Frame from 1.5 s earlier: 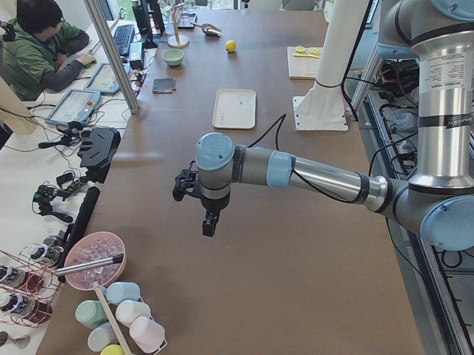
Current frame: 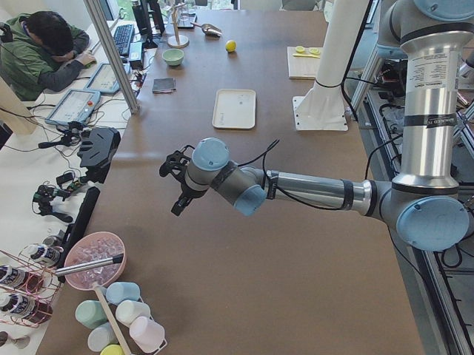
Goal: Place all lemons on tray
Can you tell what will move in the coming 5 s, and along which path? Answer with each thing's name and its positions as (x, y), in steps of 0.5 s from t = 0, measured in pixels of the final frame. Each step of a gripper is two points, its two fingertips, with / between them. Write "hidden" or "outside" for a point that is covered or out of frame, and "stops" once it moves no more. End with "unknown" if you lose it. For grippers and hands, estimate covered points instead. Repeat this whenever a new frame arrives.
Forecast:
green lime: hidden hidden hidden (210, 163) (209, 161) (213, 149) (219, 129) (223, 117) (224, 120) hidden hidden
robot's left gripper: (179, 209)/(194, 190) (192, 183)/(205, 166) (202, 169)/(209, 152) (206, 171)/(211, 155) (209, 170)/(213, 156) (207, 158)/(210, 149) (215, 131)/(217, 122) (223, 123)/(225, 113) (215, 133)/(220, 118) (205, 155)/(216, 142) (205, 159)/(217, 146)
robot's right gripper: (233, 6)/(230, 0) (229, 20)/(227, 13) (228, 25)/(227, 19) (228, 25)/(227, 19) (228, 25)/(227, 19) (228, 25)/(227, 19) (228, 25)/(227, 19) (228, 25)/(227, 19) (228, 26)/(226, 19) (228, 28)/(221, 21) (235, 42)/(225, 36)

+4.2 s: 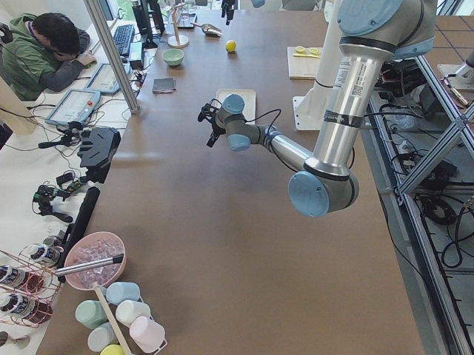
yellow lemon: (230, 46) (230, 46) (230, 46) (230, 46) (230, 46) (225, 54) (224, 67) (225, 87) stops
robot's left gripper: (209, 145)/(218, 131) (205, 158)/(216, 145) (205, 159)/(216, 146) (205, 160)/(216, 146) (204, 159)/(216, 146) (204, 158)/(216, 145) (204, 158)/(216, 144) (204, 158)/(216, 144) (205, 158)/(216, 144) (203, 160)/(214, 146) (189, 183)/(203, 167)
robot's right gripper: (228, 27)/(224, 20) (231, 34)/(222, 27) (237, 46)/(227, 40) (237, 48)/(227, 42) (234, 50)/(227, 45) (229, 52)/(223, 47) (229, 75)/(226, 72) (229, 92)/(228, 88) (226, 90)/(225, 84) (222, 72)/(219, 65) (226, 42)/(221, 36)

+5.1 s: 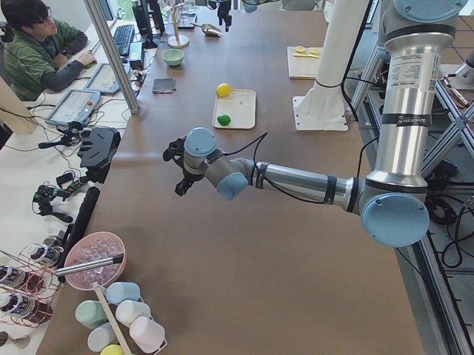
robot's left gripper: (184, 191)/(200, 175) (172, 228)/(192, 208) (198, 264)/(214, 238) (215, 279)/(228, 251) (221, 281)/(231, 252) (218, 275)/(226, 246) (217, 263)/(223, 235) (216, 260)/(222, 232) stops
robot's right gripper: (227, 34)/(222, 28) (233, 9)/(229, 3) (242, 4)/outside (247, 8)/(245, 3) (248, 11)/(246, 5) stops

